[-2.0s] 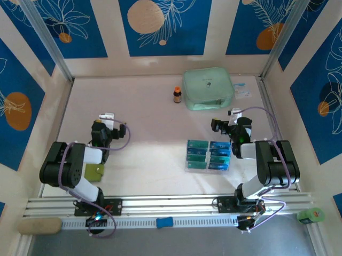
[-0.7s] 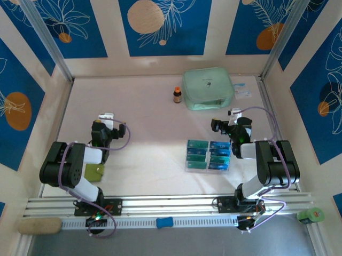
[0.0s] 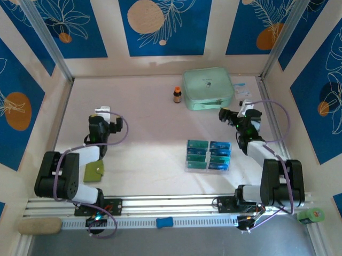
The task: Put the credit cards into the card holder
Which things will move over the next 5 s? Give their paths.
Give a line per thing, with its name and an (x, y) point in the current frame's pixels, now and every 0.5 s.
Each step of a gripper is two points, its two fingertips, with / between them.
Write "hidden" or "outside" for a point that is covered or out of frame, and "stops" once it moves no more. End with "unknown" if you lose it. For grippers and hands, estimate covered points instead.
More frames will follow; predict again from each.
clear stand with blue and teal cards: (208, 156) (208, 156) (208, 156) (208, 156) (208, 156) (207, 151) (207, 145) (207, 142) (207, 141) (206, 140) (207, 135)
robot's left gripper: (98, 116)/(117, 117) (95, 106)/(115, 102) (110, 120)/(129, 117) (111, 120)/(130, 117) stops
robot's right gripper: (225, 109)/(242, 112) (218, 107)/(232, 113) (185, 172)/(199, 169) (190, 182)/(206, 179) (188, 176)/(204, 174) (188, 172)/(204, 171) (188, 166)/(204, 167) (186, 155)/(202, 156) (181, 159)/(196, 159) (169, 157)/(184, 156) (174, 143)/(189, 144)

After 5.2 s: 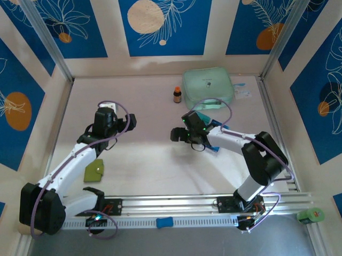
green card holder wallet: (94, 170) (94, 170) (94, 170) (94, 170) (94, 170) (94, 170) (94, 170) (93, 171) (93, 171) (99, 168) (105, 165)
robot's left gripper: (113, 121)/(132, 118) (111, 123)/(129, 119) (94, 128)/(113, 120) (80, 135)/(97, 123) (82, 138)/(97, 125) (79, 138)/(94, 125) (78, 137)/(94, 125) (78, 136)/(93, 123) (78, 135)/(94, 122) (80, 134)/(95, 121) (83, 134)/(98, 122)
robot's right gripper: (175, 136)/(190, 137) (167, 137)/(181, 136) (131, 143)/(140, 142) (107, 158)/(112, 158) (100, 163)/(106, 163) (100, 163)/(106, 163) (98, 162)/(104, 162) (97, 162)/(102, 162) (100, 162)/(100, 162) (115, 148)/(115, 148) (120, 148)/(124, 149)

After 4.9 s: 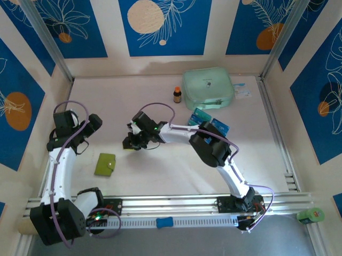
green card holder wallet: (105, 165) (105, 165) (105, 165) (105, 165) (110, 162) (138, 141) (159, 125) (164, 127) stops
robot's left gripper: (83, 134)/(97, 121) (84, 135)/(98, 122) (85, 134)/(99, 122) (86, 135)/(100, 123) (86, 135)/(100, 123) (101, 124)/(113, 115) (132, 116)/(142, 113) (149, 111)/(157, 110) (156, 115)/(162, 116) (161, 116)/(164, 117) (164, 116)/(164, 116)
robot's right gripper: (124, 149)/(126, 149) (110, 153)/(116, 153) (110, 154)/(117, 154) (109, 154)/(114, 155) (114, 156)/(114, 156) (141, 122)/(141, 122) (168, 113)/(168, 113) stops

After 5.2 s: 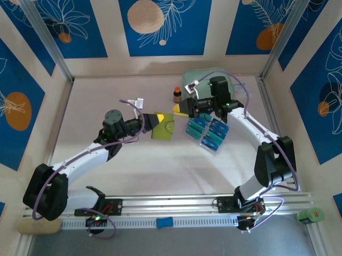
green card holder wallet: (162, 126) (154, 126) (150, 128) (149, 129) (150, 132) (153, 127) (155, 119) (157, 116) (158, 113) stops
robot's left gripper: (163, 116)/(163, 116) (149, 116)/(150, 116) (147, 118)/(148, 118) (146, 121)/(147, 120) (146, 125)/(147, 124) (147, 119)/(148, 118) (151, 110)/(151, 109) (153, 106)/(153, 105) (153, 104)/(153, 104) stops
robot's right gripper: (173, 110)/(174, 112) (160, 128)/(168, 128) (153, 125)/(162, 123) (154, 127)/(158, 126) (156, 131)/(156, 131) (175, 135)/(176, 135) (165, 122)/(174, 124) (171, 113)/(175, 115) (168, 112)/(171, 115) (166, 112)/(167, 115) (165, 112)/(165, 112)

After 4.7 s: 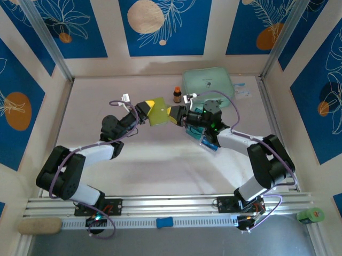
green card holder wallet: (158, 111) (158, 111) (158, 123) (155, 140) (153, 150) (154, 153) (155, 153) stops
robot's left gripper: (154, 103)/(153, 102) (154, 103)/(154, 102) (149, 115)/(152, 109) (138, 123)/(149, 118) (133, 135)/(149, 131) (139, 136)/(156, 137) (143, 137)/(161, 143) (141, 137)/(159, 144) (140, 139)/(157, 147) (134, 137)/(152, 146) (131, 138)/(148, 146)
robot's right gripper: (165, 112)/(166, 114) (165, 112)/(165, 112) (166, 122)/(166, 122) (164, 137)/(164, 137) (162, 149)/(162, 149) (163, 150)/(163, 150) (163, 151)/(163, 151) (163, 151)/(164, 151) (165, 152)/(165, 152) (168, 152)/(168, 152) (169, 153)/(169, 153)

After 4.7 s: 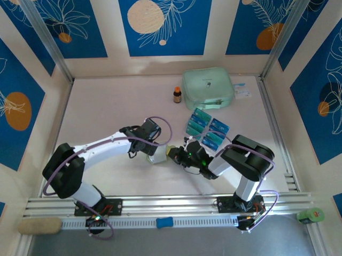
robot's left gripper: (133, 137)/(150, 146) (130, 138)/(147, 147) (130, 144)/(147, 151) (129, 144)/(147, 149) (124, 143)/(142, 147) (123, 145)/(141, 149) (121, 143)/(140, 146) (122, 143)/(141, 145) (125, 146)/(143, 148) (124, 148)/(143, 149) (125, 145)/(144, 148)
robot's right gripper: (168, 152)/(168, 152) (170, 153)/(170, 154) (174, 147)/(178, 150) (165, 145)/(166, 145) (164, 151)/(164, 151) (158, 148)/(158, 148) (150, 151)/(150, 151) (147, 153)/(147, 153) (151, 151)/(151, 151) (165, 150)/(165, 150) (167, 157)/(167, 157)

